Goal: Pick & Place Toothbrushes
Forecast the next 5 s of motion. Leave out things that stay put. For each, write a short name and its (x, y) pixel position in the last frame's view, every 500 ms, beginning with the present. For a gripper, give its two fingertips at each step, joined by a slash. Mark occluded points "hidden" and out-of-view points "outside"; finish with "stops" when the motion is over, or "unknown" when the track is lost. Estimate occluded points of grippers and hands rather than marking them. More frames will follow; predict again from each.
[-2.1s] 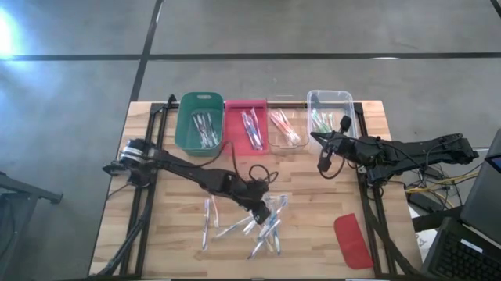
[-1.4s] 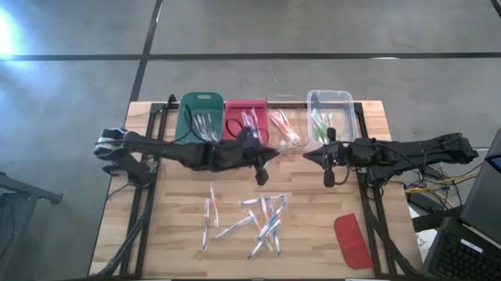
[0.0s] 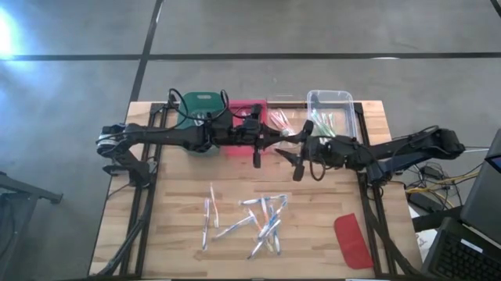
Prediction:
green wrapped toothbrush: (283, 140) (283, 140) (292, 131) (312, 110) (329, 94) (328, 101) (325, 111) (322, 118) (321, 122) (321, 125) (322, 126)
robot's left gripper: (286, 135)/(286, 136) (286, 135)/(286, 137) (277, 124)/(279, 133) (254, 115)/(258, 126) (251, 123)/(255, 133) (249, 131)/(252, 141) (246, 132)/(249, 142) stops
robot's right gripper: (275, 148)/(277, 138) (274, 144)/(275, 142) (280, 140)/(281, 139) (317, 107)/(317, 107) (329, 105)/(330, 104) (334, 111)/(335, 110) (333, 117)/(334, 117) (334, 125)/(334, 125) (333, 128)/(335, 127) (331, 125)/(337, 123) (334, 111)/(340, 109)

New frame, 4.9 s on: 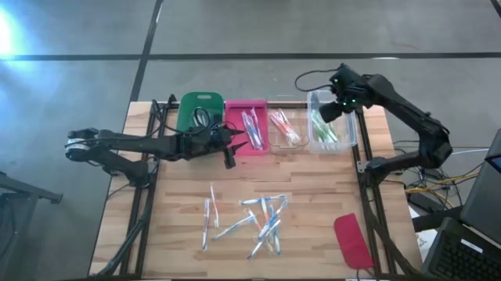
orange wrapped toothbrush: (214, 205) (214, 205) (214, 205) (214, 205) (214, 205) (214, 205) (215, 205) (218, 205) (231, 199) (249, 183) (272, 163)
robot's left gripper: (244, 131)/(247, 141) (246, 156)/(244, 166) (223, 169)/(218, 178) (215, 179)/(208, 185) (215, 186)/(208, 191) (216, 187)/(209, 191) (216, 186)/(210, 190) (216, 188)/(213, 190) (218, 187)/(217, 187) (235, 159)/(234, 160) (268, 141)/(268, 142)
robot's right gripper: (332, 113)/(338, 110) (335, 108)/(337, 107) (331, 109)/(333, 108) (327, 110)/(330, 108) (326, 110)/(330, 108) (327, 110)/(329, 108) (327, 110)/(329, 108) (326, 111)/(330, 108) (327, 114)/(330, 112) (319, 123)/(320, 122) (309, 142)/(309, 139)

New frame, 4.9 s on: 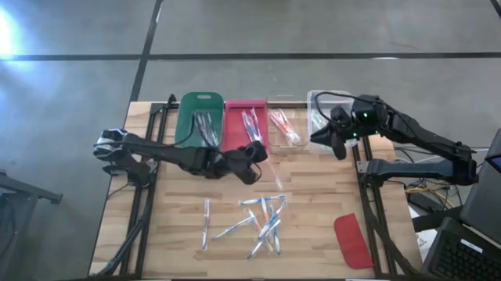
orange wrapped toothbrush: (269, 165) (283, 155) (295, 144) (302, 146) (302, 140) (298, 129) (295, 120) (291, 111) (288, 107) (284, 111) (283, 114)
robot's left gripper: (263, 146)/(262, 146) (278, 135)/(277, 135) (290, 124)/(289, 124) (298, 122)/(298, 122) (299, 122)/(297, 122) (285, 118)/(282, 124) (253, 113)/(254, 123) (242, 117)/(246, 126) (236, 119)/(240, 127) stops
robot's right gripper: (310, 140)/(311, 137) (305, 146)/(304, 141) (299, 145)/(298, 139) (298, 145)/(298, 140) (298, 139)/(298, 139) (301, 133)/(301, 133) (295, 127)/(295, 127) (292, 105)/(292, 105) (283, 107)/(283, 106) (281, 112)/(281, 112) (280, 113)/(281, 113)

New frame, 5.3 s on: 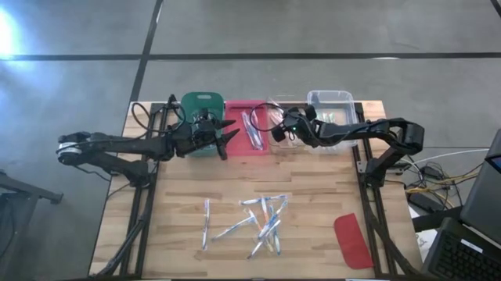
robot's left gripper: (236, 121)/(240, 129) (236, 121)/(240, 129) (236, 121)/(240, 129) (236, 121)/(240, 129) (236, 121)/(240, 129) (236, 121)/(240, 129) (236, 122)/(240, 130) (236, 121)/(240, 128) (236, 125)/(240, 132) (237, 127)/(241, 134) (237, 135)/(240, 142)
robot's right gripper: (283, 115)/(284, 115) (281, 117)/(283, 116) (280, 116)/(285, 112) (271, 114)/(272, 112) (273, 117)/(273, 117) (272, 116)/(272, 116) (275, 104)/(275, 104) (289, 104)/(289, 104) (291, 131)/(291, 131) (295, 143)/(295, 143) (306, 148)/(306, 148)

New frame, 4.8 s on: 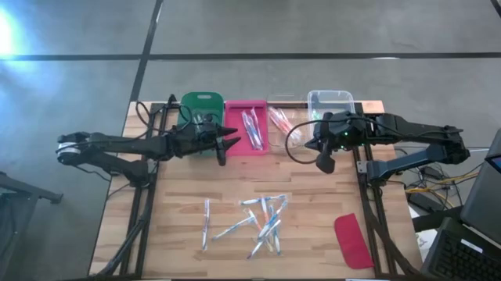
blue wrapped toothbrush: (234, 227) (234, 227) (234, 227) (234, 227) (234, 227) (234, 227) (233, 229) (229, 224) (244, 191) (258, 154) (262, 141)
robot's left gripper: (238, 130)/(241, 137) (235, 151)/(237, 159) (233, 192)/(234, 200) (232, 218)/(233, 226) (232, 224)/(233, 231) (231, 228)/(232, 235) (230, 228)/(231, 233) (229, 227)/(229, 228) (240, 190)/(241, 192) (259, 153)/(259, 155) (265, 137)/(265, 138)
robot's right gripper: (305, 146)/(305, 146) (303, 152)/(303, 151) (302, 146)/(302, 146) (302, 147)/(302, 147) (302, 148)/(302, 147) (303, 149)/(303, 149) (303, 150)/(303, 150) (303, 150)/(303, 150) (303, 151)/(303, 151) (294, 153)/(294, 153) (288, 151)/(288, 151)

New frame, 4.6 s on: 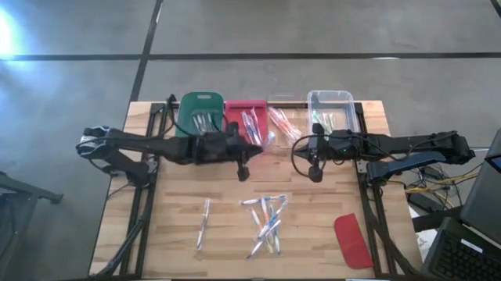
blue wrapped toothbrush: (261, 147) (262, 139) (263, 132) (265, 125) (270, 127) (270, 127) (275, 127) (283, 126) (290, 126) stops
robot's left gripper: (262, 149)/(262, 150) (265, 136)/(265, 137) (264, 130)/(264, 132) (268, 129)/(268, 130) (272, 131)/(273, 133) (272, 131)/(273, 132) (273, 133)/(273, 134) (272, 134)/(273, 140) (267, 128)/(267, 142) (271, 125)/(266, 134) (267, 122)/(261, 128)
robot's right gripper: (292, 153)/(292, 153) (288, 150)/(288, 150) (287, 149)/(287, 149) (283, 147)/(283, 146) (278, 150)/(280, 140) (269, 149)/(271, 138) (269, 142)/(269, 141) (275, 137)/(275, 137) (299, 140)/(299, 139) (296, 154)/(296, 154) (296, 146)/(296, 145)

